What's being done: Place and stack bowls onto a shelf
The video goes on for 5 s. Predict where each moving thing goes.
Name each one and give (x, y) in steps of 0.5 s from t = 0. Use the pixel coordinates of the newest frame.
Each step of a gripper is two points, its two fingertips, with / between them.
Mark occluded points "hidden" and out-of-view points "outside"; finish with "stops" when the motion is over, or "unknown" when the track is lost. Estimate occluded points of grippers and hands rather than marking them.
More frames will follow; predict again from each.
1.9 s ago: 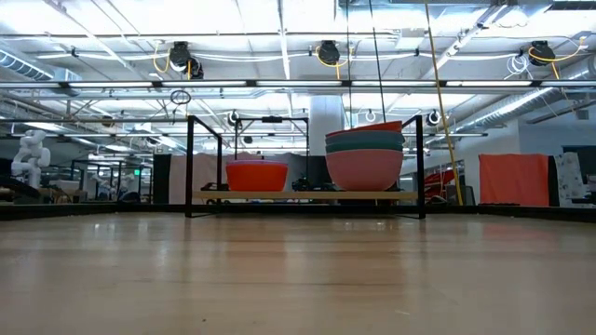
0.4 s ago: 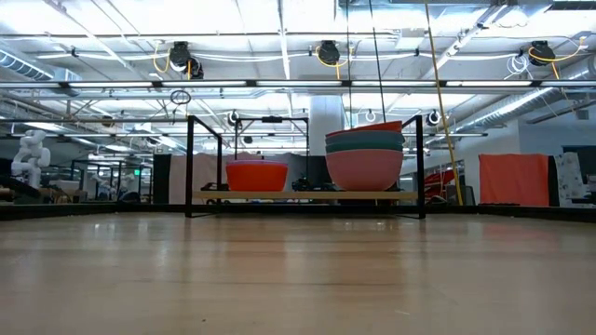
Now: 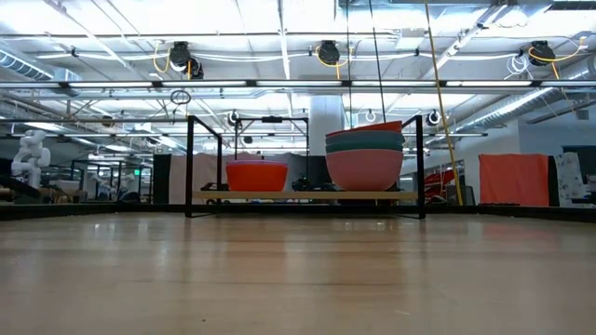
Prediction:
lime green bowl: hidden hidden hidden hidden hidden hidden (244, 85) (259, 122) (258, 141) (259, 152) (263, 162)
robot's left gripper: outside outside outside outside (75, 80)/(75, 80) (231, 48)/(231, 48) (274, 83)/(274, 83) (277, 125)/(277, 125) (273, 138)/(273, 138) (267, 164)/(267, 164) (276, 160)/(277, 159)

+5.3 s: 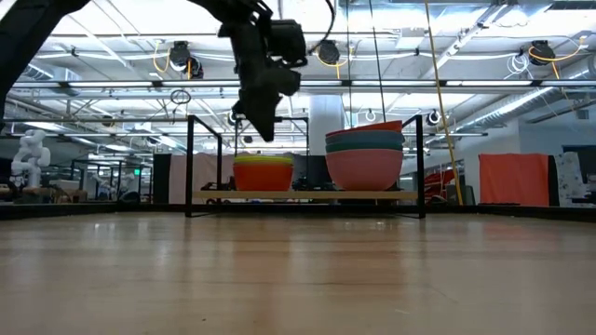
yellow bowl: hidden hidden hidden hidden hidden hidden hidden (592, 163) (443, 88) (323, 55) (277, 88)
robot's left gripper: (269, 142)/(270, 141) (255, 57)/(256, 55) (228, 30)/(229, 28) (218, 34)/(219, 32) (203, 39)/(204, 37) (203, 39)/(204, 37) (204, 39)/(204, 37) (185, 43)/(186, 41) (168, 24)/(168, 22) (147, 3)/(147, 1) (142, 2)/(143, 0)
robot's right gripper: outside (425, 22)/(420, 25) (565, 17)/(546, 35) outside outside outside outside outside (430, 78)/(430, 78) (324, 52)/(324, 52) (277, 83)/(277, 83)

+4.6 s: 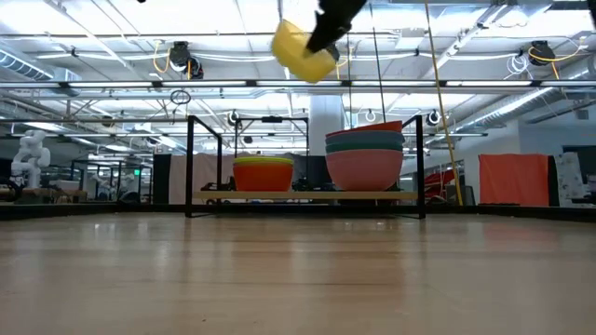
yellow bowl: (303, 52) (270, 97) (276, 128) (273, 136) (265, 167) stops
robot's left gripper: (144, 3)/(145, 1) (142, 2)/(143, 0) (142, 2)/(143, 0) (142, 2)/(143, 0) (142, 2)/(143, 0) (139, 1)/outside outside outside outside outside outside
robot's right gripper: (310, 52)/(310, 52) (275, 93)/(275, 93) (276, 124)/(276, 124) (272, 133)/(272, 133) (267, 127)/(268, 127) (283, 40)/(282, 42) outside outside outside outside outside

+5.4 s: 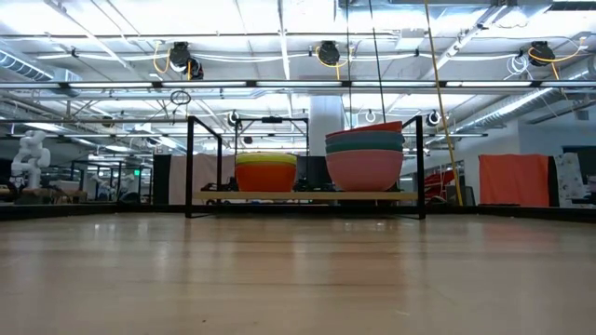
robot's left gripper: outside outside outside outside outside (79, 14)/(79, 12) (121, 33)/(120, 32) (147, 83)/(147, 82) (157, 101)/(156, 100) (156, 103)/(155, 101) (130, 84)/(126, 81)
robot's right gripper: outside outside outside (477, 27)/(477, 27) (465, 57)/(465, 57) (459, 78)/(459, 78) (460, 85)/(460, 85) (460, 87)/(460, 87) (460, 87)/(460, 87) (456, 96)/(456, 96) (463, 89)/(463, 89)

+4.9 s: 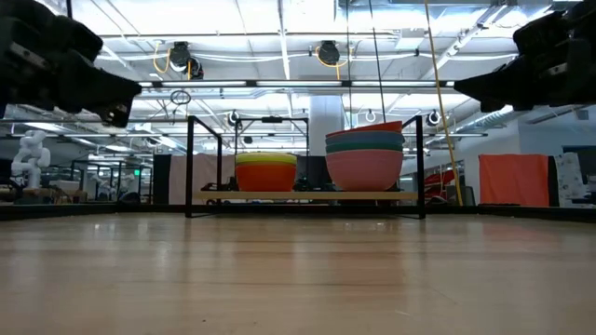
robot's left gripper: (139, 93)/(136, 91) (85, 50)/(78, 47) (68, 38)/(60, 35) stops
robot's right gripper: (459, 93)/(459, 93) (491, 84)/(491, 84) (516, 70)/(516, 70) stops

